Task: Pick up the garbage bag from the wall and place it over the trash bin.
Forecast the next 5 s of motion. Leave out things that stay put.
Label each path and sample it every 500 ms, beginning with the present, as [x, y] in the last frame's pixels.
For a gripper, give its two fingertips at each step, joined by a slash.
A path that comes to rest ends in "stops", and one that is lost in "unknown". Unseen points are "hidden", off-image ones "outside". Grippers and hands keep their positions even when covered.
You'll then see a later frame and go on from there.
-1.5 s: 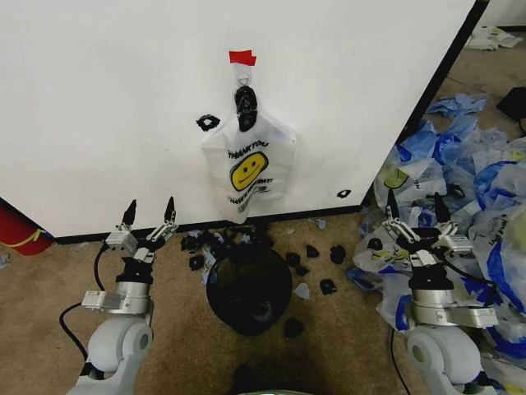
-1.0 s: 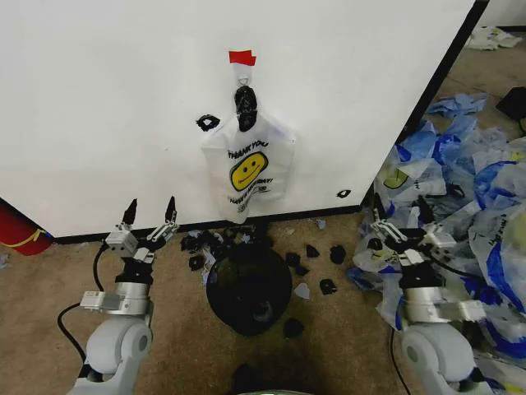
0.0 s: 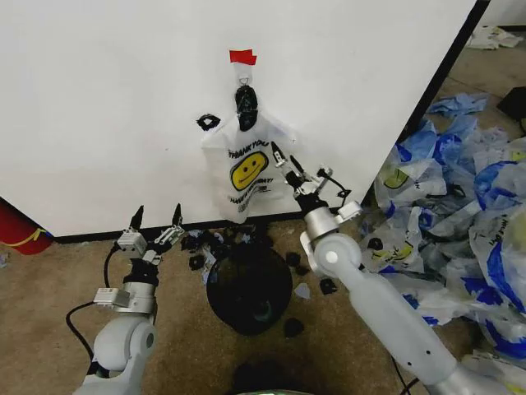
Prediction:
robot's right gripper: [292, 154]/[277, 143] [264, 140]/[252, 128] [249, 126]/[237, 112] [252, 128]/[240, 114] [249, 122]/[237, 108] [243, 115]/[234, 105] [246, 118]/[245, 117] [248, 121]/[248, 121] [254, 132]/[254, 132] [255, 148]/[255, 148] [259, 163]/[259, 163]

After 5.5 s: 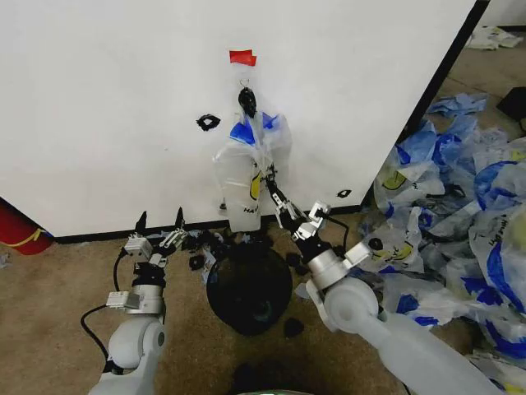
white smiley plastic bag with blue handles: [251, 167] [252, 169] [256, 174] [261, 180] [266, 185] [270, 190] [273, 192] [274, 195] [273, 197] [273, 196] [272, 185]
robot's left gripper: [146, 212]/[179, 208] [147, 212]/[181, 209] [148, 213]/[181, 210] [147, 213]/[180, 210] [147, 213]/[180, 210] [143, 213]/[178, 210] [142, 213]/[177, 210] [141, 213]/[176, 210] [140, 214]/[175, 211] [141, 214]/[176, 211] [167, 207]/[201, 205]
robot's right gripper: [271, 183]/[271, 183] [281, 202]/[280, 202] [287, 209]/[287, 209] [289, 217]/[289, 217] [294, 233]/[294, 233] [296, 251]/[296, 251] [303, 263]/[303, 263] [306, 277]/[306, 277] [307, 290]/[307, 290] [309, 283]/[309, 283] [304, 233]/[304, 233]

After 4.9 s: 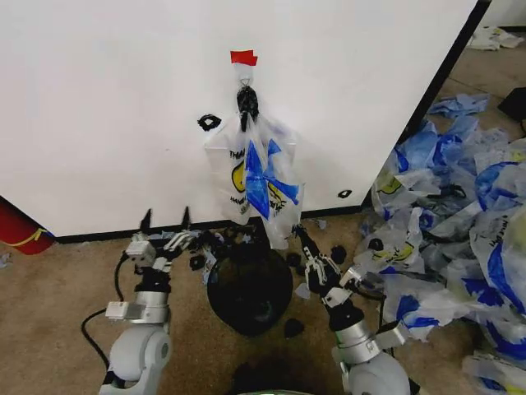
white smiley plastic bag with blue handles: [272, 185] [270, 185] [268, 185] [267, 184] [266, 184] [267, 184] [268, 184] [269, 184] [271, 184] [267, 184] [254, 183]
robot's left gripper: [148, 211]/[183, 208] [222, 204]/[252, 203] [253, 200]/[281, 200] [244, 188]/[272, 190] [238, 188]/[266, 190] [240, 188]/[268, 190] [246, 187]/[271, 189] [255, 188]/[272, 189] [260, 192]/[264, 192] [253, 190]/[253, 190] [225, 181]/[225, 181]
robot's right gripper: [304, 235]/[304, 235] [304, 229]/[304, 229] [297, 236]/[297, 236] [295, 240]/[295, 240] [293, 241]/[293, 241] [295, 240]/[294, 240] [295, 240]/[295, 240] [296, 240]/[296, 240] [295, 239]/[295, 239] [297, 236]/[297, 236] [302, 231]/[302, 231]

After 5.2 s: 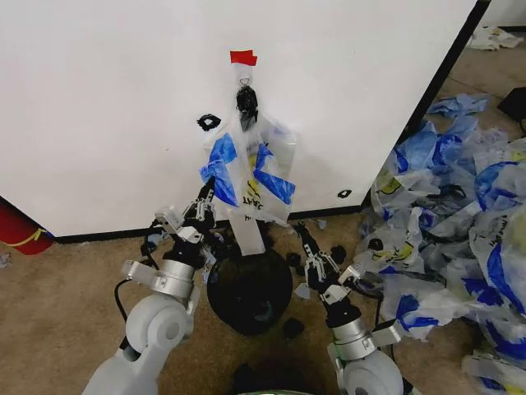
white smiley plastic bag with blue handles: [248, 182] [249, 183] [249, 185] [249, 186] [249, 186] [247, 185] [245, 184] [246, 184] [248, 183] [254, 183] [259, 185]
robot's left gripper: [213, 179]/[213, 179] [213, 181]/[213, 181] [216, 183]/[217, 183] [230, 186]/[230, 186] [229, 186]/[229, 186] [222, 186]/[222, 186] [221, 187]/[221, 187] [222, 188]/[223, 188] [222, 188]/[222, 188] [219, 187]/[219, 187] [215, 187]/[215, 187]
robot's right gripper: [305, 231]/[305, 231] [320, 228]/[314, 230] [332, 201]/[308, 216] [326, 187]/[295, 208] [295, 184]/[268, 203] [268, 187]/[249, 201] [263, 193]/[251, 201] [261, 195]/[261, 195] [272, 186]/[272, 186] [300, 177]/[300, 177] [314, 191]/[314, 191]

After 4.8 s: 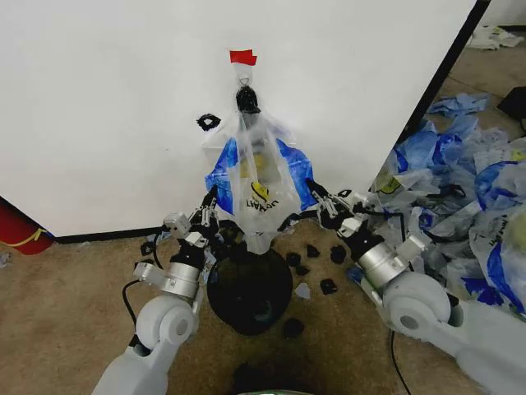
white smiley plastic bag with blue handles: [258, 184] [261, 185] [263, 186] [258, 203] [250, 213] [244, 230] [244, 238] [243, 239] [240, 244] [245, 245] [248, 250]
robot's left gripper: [216, 187]/[216, 187] [214, 189]/[214, 189] [205, 192]/[205, 192] [202, 202]/[202, 202] [184, 194]/[184, 194] [178, 196]/[178, 196] [184, 204]/[184, 204] [185, 205]/[185, 205] [186, 209]/[186, 209] [195, 213]/[195, 213] [198, 222]/[198, 222]
robot's right gripper: [311, 180]/[311, 181] [319, 196]/[319, 196] [333, 191]/[333, 191] [325, 203]/[325, 203] [320, 199]/[320, 199] [308, 196]/[308, 196] [302, 200]/[302, 200] [299, 202]/[298, 202] [288, 214]/[287, 214] [294, 218]/[294, 218] [295, 227]/[295, 227]

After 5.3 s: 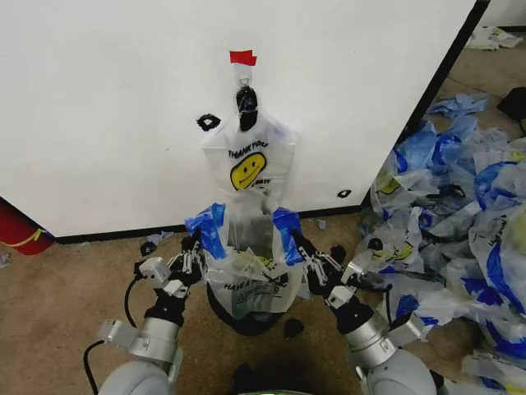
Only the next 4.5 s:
white smiley plastic bag with blue handles: [249, 253] [247, 253] [244, 254] [243, 257] [245, 263] [247, 270] [245, 275] [243, 279] [243, 279] [247, 280]
robot's left gripper: [199, 229]/[199, 229] [196, 232]/[196, 232] [195, 230]/[196, 230] [196, 239]/[197, 239] [195, 258]/[195, 258] [193, 275]/[193, 275] [189, 277]/[189, 277] [189, 279]/[190, 279] [188, 284]/[189, 284] [186, 289]/[186, 289]
robot's right gripper: [297, 232]/[297, 232] [291, 233]/[291, 233] [286, 246]/[286, 246] [289, 261]/[289, 261] [301, 266]/[301, 266] [311, 279]/[311, 280] [298, 286]/[298, 286] [297, 309]/[297, 310] [306, 291]/[306, 291] [320, 281]/[320, 281]

